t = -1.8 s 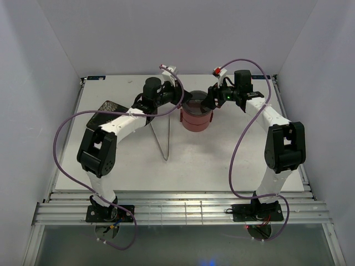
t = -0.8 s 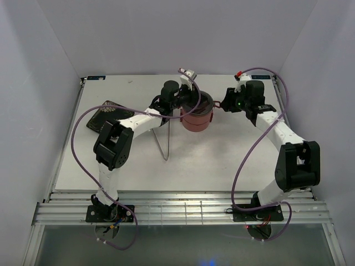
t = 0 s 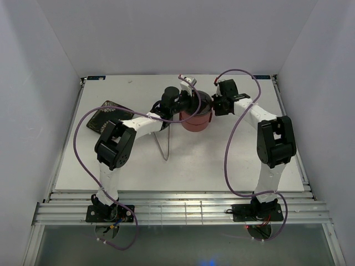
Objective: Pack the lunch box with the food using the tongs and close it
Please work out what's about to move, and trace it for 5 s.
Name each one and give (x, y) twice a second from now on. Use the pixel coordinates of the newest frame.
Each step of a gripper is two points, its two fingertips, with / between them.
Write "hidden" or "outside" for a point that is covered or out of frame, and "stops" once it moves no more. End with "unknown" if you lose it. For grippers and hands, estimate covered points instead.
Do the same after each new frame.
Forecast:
robot's left gripper: (205, 104)/(205, 104) (205, 104)/(205, 104) (205, 104)/(205, 104) (206, 104)/(206, 104) (206, 104)/(206, 104) (206, 103)/(206, 103) (181, 82)/(186, 84) (164, 94)/(167, 94) (165, 98)/(168, 98) (168, 100)/(170, 100) (172, 108)/(172, 108)
robot's right gripper: (216, 113)/(217, 113) (233, 110)/(233, 110) (212, 108)/(212, 108) (225, 109)/(225, 109) (210, 105)/(210, 105) (223, 103)/(225, 103) (209, 94)/(221, 92) (181, 93)/(196, 88) (183, 96)/(198, 91) stops

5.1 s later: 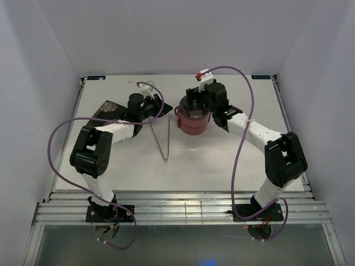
robot's left gripper: (172, 107)/(172, 107) (171, 107)/(171, 107) (171, 108)/(171, 108) (171, 107)/(171, 107) (173, 107)/(173, 107) (167, 95)/(167, 95) (181, 108)/(181, 108) (175, 106)/(175, 106) (179, 106)/(179, 106) (171, 107)/(171, 107) (182, 105)/(182, 105)
robot's right gripper: (188, 99)/(204, 93) (195, 106)/(203, 91) (194, 111)/(198, 97) (195, 106)/(197, 100) (196, 107)/(197, 103) (195, 107)/(197, 103) (196, 107)/(198, 103) (196, 107)/(198, 103) (197, 107)/(199, 103) stops

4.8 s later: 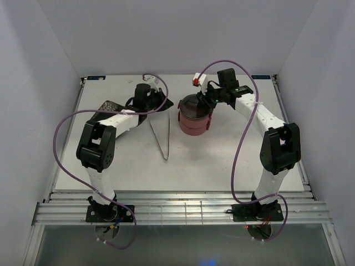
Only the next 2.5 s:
robot's left gripper: (173, 104)/(173, 104) (183, 115)/(183, 115) (172, 109)/(172, 109) (161, 96)/(175, 97) (151, 98)/(164, 101) (149, 113)/(162, 117)
robot's right gripper: (197, 107)/(199, 103) (200, 107)/(202, 103) (201, 107)/(203, 103) (203, 113)/(209, 99) (206, 107)/(219, 98) (219, 107)/(235, 104)

